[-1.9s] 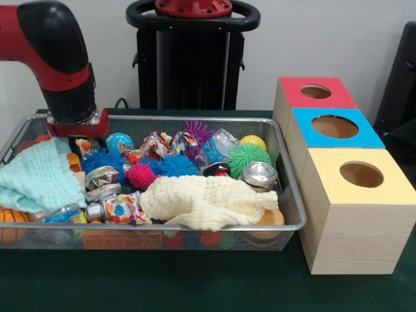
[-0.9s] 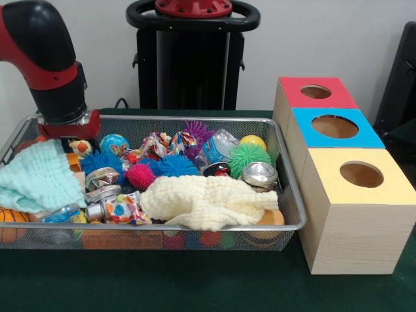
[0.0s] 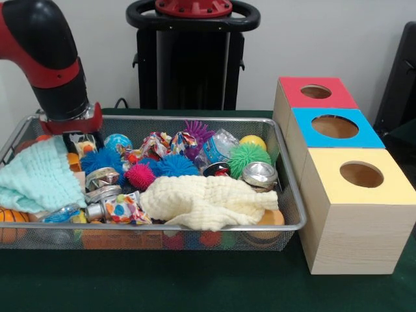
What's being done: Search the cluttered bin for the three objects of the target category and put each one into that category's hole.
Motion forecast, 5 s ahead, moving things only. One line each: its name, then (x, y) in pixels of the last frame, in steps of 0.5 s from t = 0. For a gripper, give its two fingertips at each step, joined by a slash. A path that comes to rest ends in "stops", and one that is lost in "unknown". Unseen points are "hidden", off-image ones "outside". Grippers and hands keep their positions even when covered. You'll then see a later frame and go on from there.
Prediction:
yellow plush duck: (83, 150) (82, 151) (82, 151) (83, 152) (83, 152) (83, 152) (83, 153) (87, 154) (88, 155) (88, 156) (89, 142)
gripper: (98, 156)/(77, 158) (91, 141)/(70, 144) (79, 142)/(79, 142) (81, 142)/(79, 142) (93, 142)/(73, 146) (94, 144)/(73, 147) (95, 152)/(74, 155) (102, 163)/(80, 166) (101, 166)/(92, 168) (97, 169)/(97, 169) (94, 156)/(94, 156)

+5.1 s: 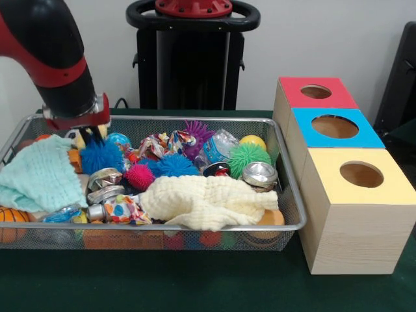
blue spiky ball with eyes: (102, 159) (110, 97) (106, 84) (103, 83) (118, 99) (154, 113) (171, 116) (160, 139) (135, 175) stops
yellow plush duck: (90, 139) (103, 161) (102, 156) stops
gripper: (94, 149)/(94, 149) (105, 80)/(105, 80) (101, 60)/(101, 60) (100, 61)/(100, 61) (113, 80)/(113, 80) (149, 92)/(149, 92) (168, 95)/(168, 95) (174, 94)/(147, 99) (166, 92)/(139, 96) (128, 113)/(101, 116) (78, 141)/(51, 141)

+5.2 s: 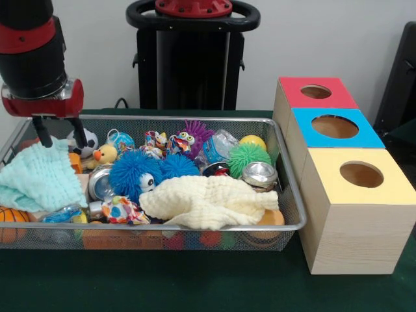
gripper: (75, 146)/(49, 147) (98, 146)/(74, 147) (113, 140)/(89, 142) (114, 145)/(90, 147) (119, 161)/(96, 163) (127, 158)/(105, 161) (123, 154)/(101, 156) (118, 153)/(96, 155) (117, 153)/(95, 155) (111, 148)/(90, 150) (112, 137)/(91, 139)

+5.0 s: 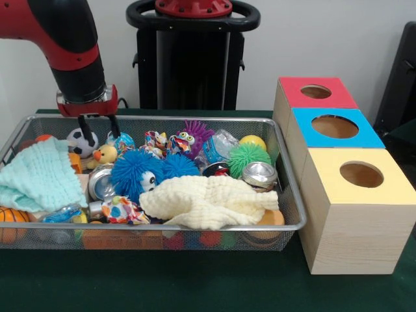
yellow plush duck: (102, 157) (102, 157) (104, 158) (104, 160) (104, 160) (102, 160) (98, 162) (94, 163) stops
gripper: (112, 137)/(91, 139) (116, 137)/(95, 139) (130, 149)/(110, 153) (131, 152)/(111, 155) (132, 151)/(112, 154) (131, 149)/(111, 153) (120, 153)/(99, 156) (106, 154)/(84, 157) (105, 154)/(83, 157) (105, 154)/(82, 157) (108, 160)/(86, 163)

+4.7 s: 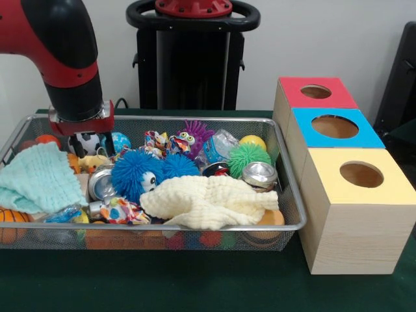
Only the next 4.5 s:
yellow plush duck: (94, 164) (95, 165) (93, 164) (89, 164) (87, 155) (88, 135) (94, 105) (116, 75) (144, 16) (158, 1)
gripper: (106, 155)/(83, 158) (109, 164)/(87, 167) (107, 168)/(89, 171) (94, 170)/(94, 170) (91, 165)/(90, 165) (92, 130)/(91, 130) (93, 113)/(92, 113) (120, 80)/(119, 80) (148, 8)/(147, 9) outside

